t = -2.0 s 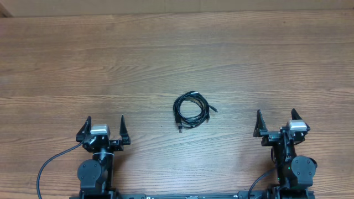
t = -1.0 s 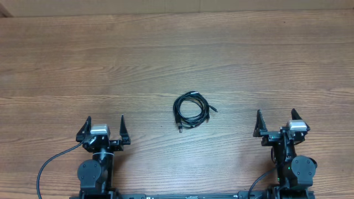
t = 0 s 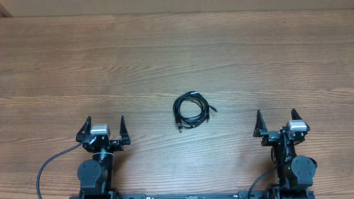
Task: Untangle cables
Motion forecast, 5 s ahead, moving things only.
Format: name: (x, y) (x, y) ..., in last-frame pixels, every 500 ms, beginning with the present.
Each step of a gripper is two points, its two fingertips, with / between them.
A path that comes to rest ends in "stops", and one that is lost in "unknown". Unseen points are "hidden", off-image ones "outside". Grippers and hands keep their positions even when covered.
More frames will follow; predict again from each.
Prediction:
robot's left gripper: (91, 118)/(122, 117) (91, 118)/(122, 117) (91, 118)/(122, 117) (91, 118)/(122, 117) (91, 118)/(122, 117) (91, 118)/(122, 117) (91, 118)/(122, 117) (91, 118)/(122, 117) (91, 118)/(122, 117) (91, 118)/(122, 117) (105, 116)/(132, 118)

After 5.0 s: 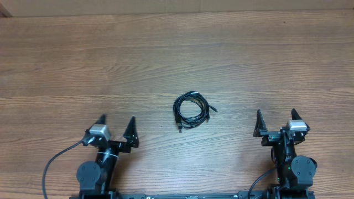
black USB cable: (191, 110) (191, 110) (191, 110) (191, 110) (191, 110) (191, 110) (191, 110) (192, 107) (195, 99) (201, 78) (191, 74)
thin black cable: (191, 110) (191, 110) (191, 110) (191, 110) (191, 110) (191, 110) (191, 110) (192, 107) (195, 99) (201, 80) (191, 76)
long black cable: (191, 110) (191, 110) (191, 110) (191, 110) (191, 110) (191, 110) (191, 110) (192, 107) (195, 99) (199, 87) (188, 87)
robot's left gripper: (105, 116)/(132, 118) (114, 111)/(141, 128) (129, 98)/(152, 109) (133, 109)/(160, 112) (149, 114)/(174, 112) (158, 100)/(179, 98) (171, 100)/(182, 99) (178, 105)/(178, 105) (185, 89)/(185, 89) (186, 63)/(186, 63) (170, 47)/(170, 47)

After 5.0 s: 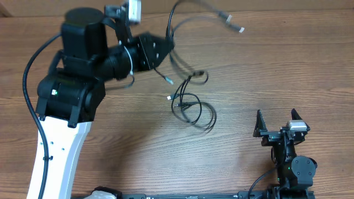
black USB cable: (191, 74) (180, 85) (171, 94) (171, 94) (171, 92) (167, 83) (163, 81) (157, 91) (148, 97) (137, 101) (134, 101)
thin black cable: (191, 76) (181, 85) (173, 91) (173, 91) (172, 91) (172, 88) stops
long black cable: (188, 87) (177, 91) (169, 93) (169, 93) (169, 93) (168, 90) stops
robot's left gripper: (170, 47)/(170, 47) (137, 60)/(152, 54) (112, 85)/(144, 75) (142, 84)/(167, 77) (154, 74)/(171, 65) (164, 69)/(164, 69) (166, 14)/(166, 14) (175, 45)/(175, 45) (138, 72)/(152, 71) (132, 86)/(162, 86) (118, 97)/(144, 90)

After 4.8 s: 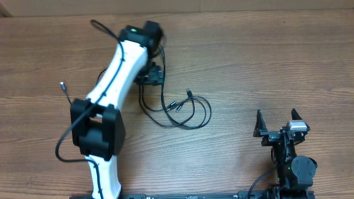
black USB cable: (134, 101) (134, 101) (134, 101) (134, 101) (134, 101) (134, 101) (134, 101) (133, 102) (132, 103) (136, 76) (142, 43)
robot's left gripper: (125, 88)/(152, 85) (115, 101)/(141, 92) (104, 99)/(135, 89) (132, 110)/(146, 103) (136, 120)/(147, 114) (136, 118)/(139, 117) (138, 106)/(144, 102) (141, 114)/(150, 110) (145, 114)/(145, 114) (141, 77)/(141, 77) (145, 7)/(145, 7)

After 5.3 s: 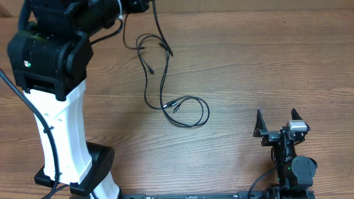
black USB cable: (145, 23) (144, 30) (101, 36) (91, 36) (81, 30) (71, 24) (57, 46) (54, 62) (54, 63) (54, 63) (51, 44)
robot's left gripper: outside outside outside outside outside outside outside/(11, 10) (27, 55)/(48, 36) (44, 72)/(66, 60) (59, 63)/(75, 61) (66, 57)/(66, 57)

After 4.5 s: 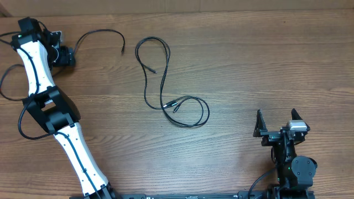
black USB cable: (54, 63) (51, 44) (48, 26) (75, 8) (66, 33) (60, 52) (59, 56) (59, 56) (59, 56) (60, 50) (67, 42)
robot's left gripper: (59, 63)/(75, 61) (66, 57)/(66, 57) outside outside outside (9, 39)/(36, 31) (31, 69)/(54, 57) (63, 73)/(83, 68) (80, 80)/(88, 80) (84, 71)/(84, 71) (67, 1)/(68, 0)

